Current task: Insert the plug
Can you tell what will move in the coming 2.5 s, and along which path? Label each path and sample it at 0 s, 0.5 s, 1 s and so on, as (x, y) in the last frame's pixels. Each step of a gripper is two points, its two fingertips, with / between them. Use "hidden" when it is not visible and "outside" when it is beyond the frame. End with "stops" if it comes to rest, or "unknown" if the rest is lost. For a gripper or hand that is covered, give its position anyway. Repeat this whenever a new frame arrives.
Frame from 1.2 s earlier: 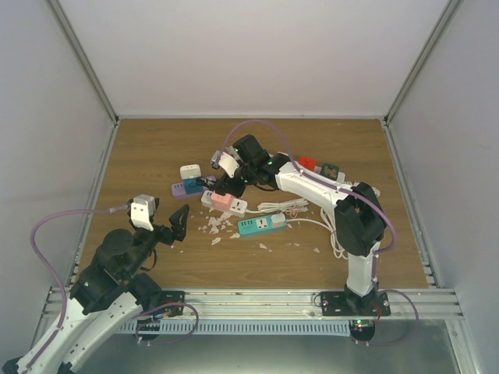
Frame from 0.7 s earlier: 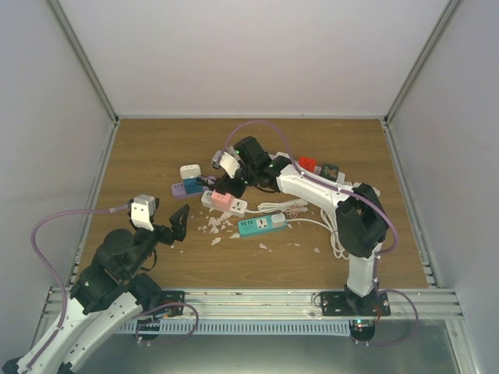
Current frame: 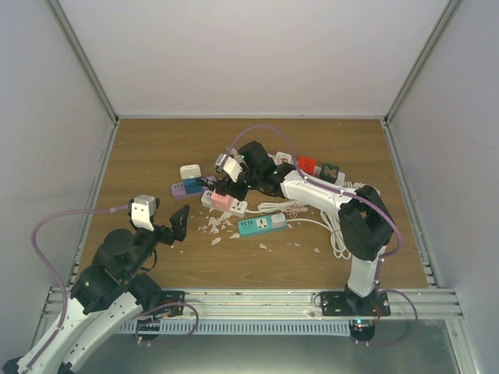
robot's left gripper: (159, 200)/(188, 206) (159, 200)/(188, 206) (159, 200)/(189, 206) (159, 200)/(189, 204) (151, 205)/(178, 200) (165, 206)/(191, 210)
robot's right gripper: (219, 190)/(222, 184) (219, 191)/(222, 184) (219, 193)/(222, 186) (222, 202)/(230, 188) (232, 173)/(253, 154) (300, 190)/(328, 190)

